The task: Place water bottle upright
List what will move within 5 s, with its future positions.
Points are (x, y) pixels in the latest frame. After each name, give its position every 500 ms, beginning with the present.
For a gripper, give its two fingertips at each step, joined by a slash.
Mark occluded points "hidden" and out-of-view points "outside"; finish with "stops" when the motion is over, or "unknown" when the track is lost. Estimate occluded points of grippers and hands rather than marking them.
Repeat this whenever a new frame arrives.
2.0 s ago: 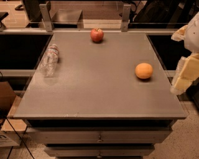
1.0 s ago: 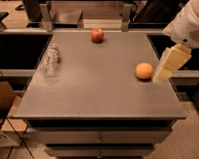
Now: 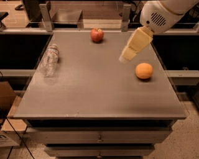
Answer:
robot gripper with yellow fingers: (122, 60)/(142, 20) (103, 58)/(122, 21) (80, 55)/(98, 21) (66, 52)/(83, 20) (59, 50)/(78, 20) (53, 49)/(74, 23) (45, 46)/(71, 26) (38, 47)/(69, 34) (34, 49)/(68, 41) (31, 54)/(66, 45) (33, 60)/(67, 50)

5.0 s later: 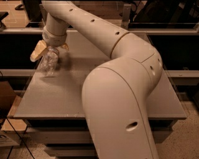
clear plastic water bottle: (50, 61) (52, 60) (57, 57) (55, 52) (53, 43) (49, 34) (44, 34) (40, 39) (37, 44) (39, 46) (43, 44)
robot gripper with yellow fingers: (33, 60)/(67, 50) (39, 63)/(65, 55) (51, 62)/(63, 54) (49, 57)/(62, 49) (46, 49)/(58, 42) (44, 43)/(54, 35) (41, 44)/(50, 34) (40, 49)/(45, 35) (39, 55)/(43, 38) (41, 57)/(44, 38) (43, 57)/(48, 36)

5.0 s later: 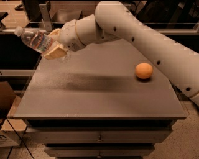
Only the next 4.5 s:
clear plastic water bottle: (43, 44) (46, 43) (49, 42) (51, 44) (52, 47) (51, 52) (51, 55) (50, 55) (46, 50) (43, 45)
robot gripper with yellow fingers: (43, 57)/(48, 36) (45, 55)/(52, 36) (47, 55)/(55, 36) (47, 56)/(57, 39) (47, 59)/(57, 44) (46, 64)/(57, 49) (45, 66)/(57, 52) (46, 69)/(58, 52) (47, 73)/(62, 50) (48, 78)/(66, 47)

